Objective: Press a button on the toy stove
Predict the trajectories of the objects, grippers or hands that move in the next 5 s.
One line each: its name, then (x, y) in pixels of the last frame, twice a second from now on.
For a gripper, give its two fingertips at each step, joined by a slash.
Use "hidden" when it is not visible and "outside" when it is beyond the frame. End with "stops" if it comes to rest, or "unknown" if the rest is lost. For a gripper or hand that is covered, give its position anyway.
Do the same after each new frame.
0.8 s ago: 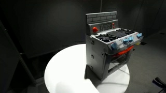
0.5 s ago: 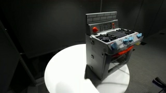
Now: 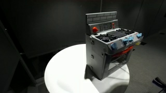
robot gripper: outside (138, 7)/(152, 6) (130, 9)/(144, 7) (125, 12)/(138, 11) (124, 17)/(137, 16) (124, 17)/(136, 16) (122, 18)/(134, 17) (119, 21)/(131, 20) (118, 24)/(129, 23) (116, 25)/(127, 24) (114, 25)/(125, 24)

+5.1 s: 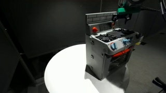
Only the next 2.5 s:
robot gripper: (114, 25)/(125, 24) (113, 25)/(124, 25) (113, 26)/(124, 25) (117, 26)/(129, 25) (125, 27)/(135, 26) (129, 28)/(139, 26)

